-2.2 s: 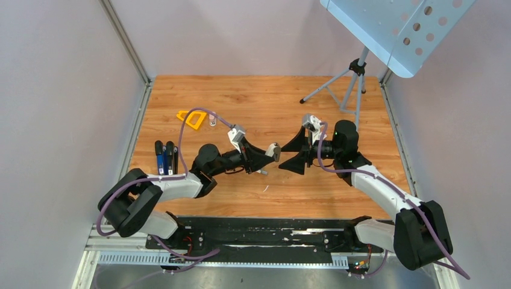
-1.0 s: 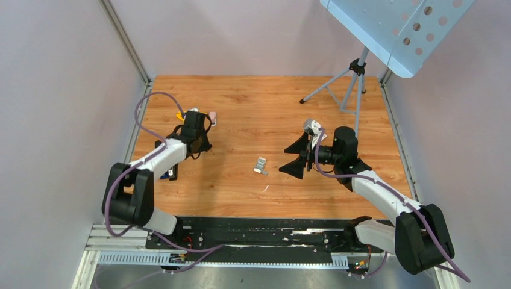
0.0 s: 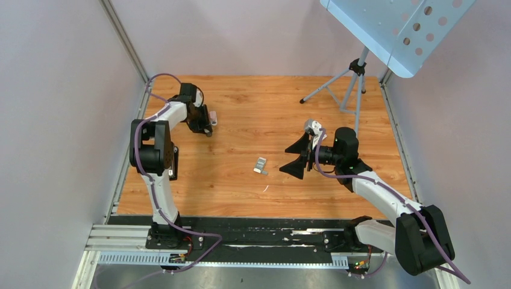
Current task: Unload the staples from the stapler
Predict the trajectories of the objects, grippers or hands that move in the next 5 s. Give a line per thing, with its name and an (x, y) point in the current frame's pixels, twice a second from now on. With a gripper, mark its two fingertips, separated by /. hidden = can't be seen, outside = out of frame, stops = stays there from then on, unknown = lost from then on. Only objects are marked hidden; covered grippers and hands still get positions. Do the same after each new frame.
black stapler: (172, 160) (172, 160) (172, 160) (172, 160) (173, 160) (175, 160) (195, 153) (227, 148) (246, 146) (254, 143) (257, 141)
robot's left gripper: (206, 132)/(212, 130) (200, 126)/(210, 124) (171, 134)/(194, 130) (160, 155)/(180, 145) (165, 155)/(180, 148) (172, 155)/(176, 153) (182, 149)/(187, 147) (221, 142)/(225, 143) (242, 138)/(246, 142) (252, 133)/(256, 137) (256, 129)/(260, 133)
robot's right gripper: (280, 168)/(285, 150) (280, 168)/(285, 151) (280, 169)/(285, 152) (280, 170)/(285, 153) (280, 170)/(286, 152) (280, 170)/(286, 152) (280, 170)/(286, 152) (280, 168)/(286, 152) (279, 153)/(288, 145) (276, 144)/(283, 145) (275, 140)/(281, 142)

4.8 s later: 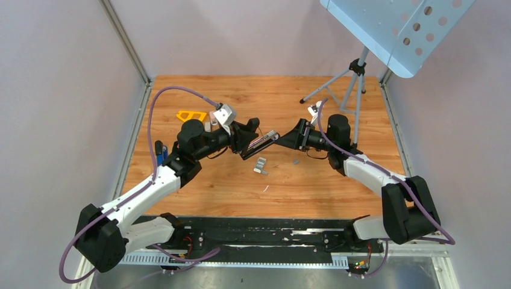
black stapler: (256, 141) (259, 140) (259, 139) (261, 141) (263, 143) (266, 147) (267, 149) (269, 138) (270, 115) (267, 106) (264, 106)
robot's left gripper: (255, 130)/(259, 134) (257, 127)/(261, 132) (258, 126)/(262, 130) (258, 130)/(262, 134) (261, 133)/(264, 137) (262, 138)/(266, 142) (260, 133)/(268, 141) (232, 124)/(244, 130) (235, 139)/(236, 128) (248, 129)/(239, 113) (249, 129)/(239, 113)
robot's right gripper: (275, 141)/(281, 142) (276, 139)/(280, 142) (276, 135)/(279, 138) (277, 133)/(277, 133) (277, 134)/(277, 134) (278, 137)/(278, 137) (279, 138)/(279, 138) (278, 131)/(278, 131) (281, 105)/(281, 105) (282, 87)/(282, 87) (281, 92)/(281, 92)

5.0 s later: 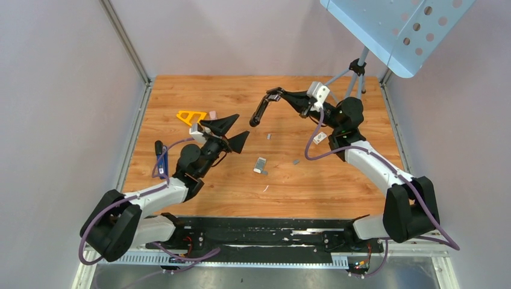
black stapler: (264, 106) (267, 117) (264, 132) (263, 143) (263, 143) (257, 149) (221, 151) (191, 152) (186, 141) (185, 129) (185, 129)
robot's left gripper: (248, 130)/(238, 115) (221, 129)/(226, 121) (229, 143)/(245, 156) (247, 137)/(262, 150) (258, 142)/(261, 144) (252, 142)/(256, 145) (219, 143)/(224, 143) (179, 146)/(185, 145) (178, 133)/(183, 130) (178, 130)/(192, 122) (170, 115)/(192, 107)
robot's right gripper: (281, 93)/(281, 92) (281, 105)/(281, 105) (279, 121)/(279, 121) (278, 130)/(278, 130) (278, 131)/(278, 131) (275, 131)/(281, 133) (276, 134)/(283, 137) (279, 135)/(286, 138) (280, 135)/(287, 138) stops

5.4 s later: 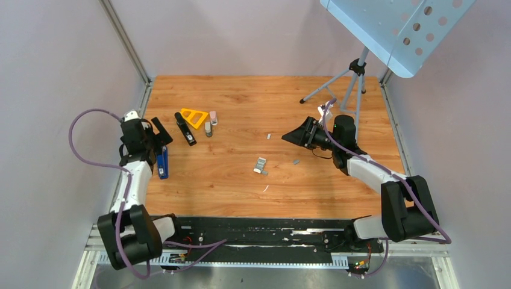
blue stapler: (161, 160) (161, 160) (163, 161) (171, 162) (190, 160) (224, 154) (258, 149) (272, 146) (277, 146) stops
robot's left gripper: (148, 146)/(167, 134) (156, 156)/(169, 147) (160, 155)/(165, 152) (166, 158)/(170, 155) (187, 157)/(191, 154) (225, 149)/(229, 148) (260, 144)/(264, 145) (270, 141)/(274, 142) (275, 142)/(280, 143) stops
robot's right gripper: (283, 136)/(290, 139) (283, 137)/(291, 139) (283, 137)/(291, 139) (284, 139)/(292, 141) (285, 141)/(295, 136) (282, 148)/(288, 140) (280, 142)/(285, 135) (279, 140)/(285, 135) stops

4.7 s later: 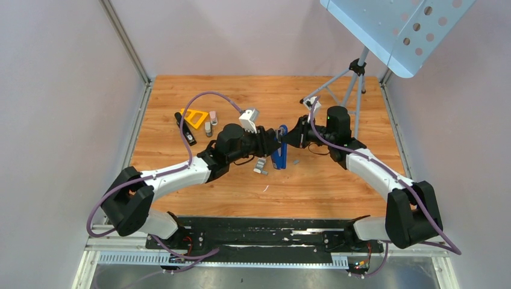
blue stapler: (279, 147) (280, 146) (280, 146) (281, 145) (285, 144) (288, 140) (292, 138) (294, 138) (298, 136) (303, 134) (305, 131)
robot's left gripper: (277, 143)/(281, 144) (277, 143)/(281, 144) (277, 142)/(282, 143) (277, 141)/(284, 142) (270, 136)/(283, 140) (254, 133)/(271, 138) (279, 126)/(289, 128) (282, 134)/(286, 135) (280, 137)/(284, 138) (283, 143)/(287, 143) (285, 146)/(288, 147)
robot's right gripper: (280, 138)/(281, 137) (281, 137)/(281, 137) (281, 137)/(281, 137) (282, 136)/(282, 136) (286, 135)/(287, 135) (290, 130)/(290, 130) (290, 130)/(290, 130) (290, 131)/(291, 131) (295, 124)/(295, 124) (301, 118)/(301, 117) (306, 112)/(306, 111)

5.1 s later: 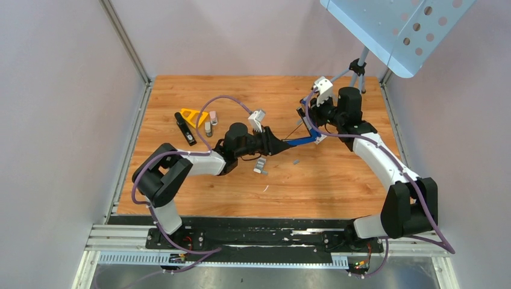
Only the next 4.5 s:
blue stapler: (305, 131) (305, 131) (300, 132) (292, 136) (287, 144) (287, 147) (286, 148) (274, 149) (231, 151) (183, 155)
robot's left gripper: (286, 146)/(289, 147) (287, 147)/(290, 148) (284, 137)/(289, 138) (259, 125)/(273, 132) (257, 141)/(269, 140) (272, 137)/(284, 133) (287, 141)/(290, 140) (275, 148)/(279, 147) (227, 142)/(232, 141) (174, 150)/(179, 147)
robot's right gripper: (307, 110)/(307, 110) (308, 109)/(308, 109) (299, 118)/(299, 118) (292, 124)/(292, 124) (290, 134)/(290, 134) (289, 137)/(290, 137) (290, 137)/(290, 137) (287, 134)/(292, 138) stops

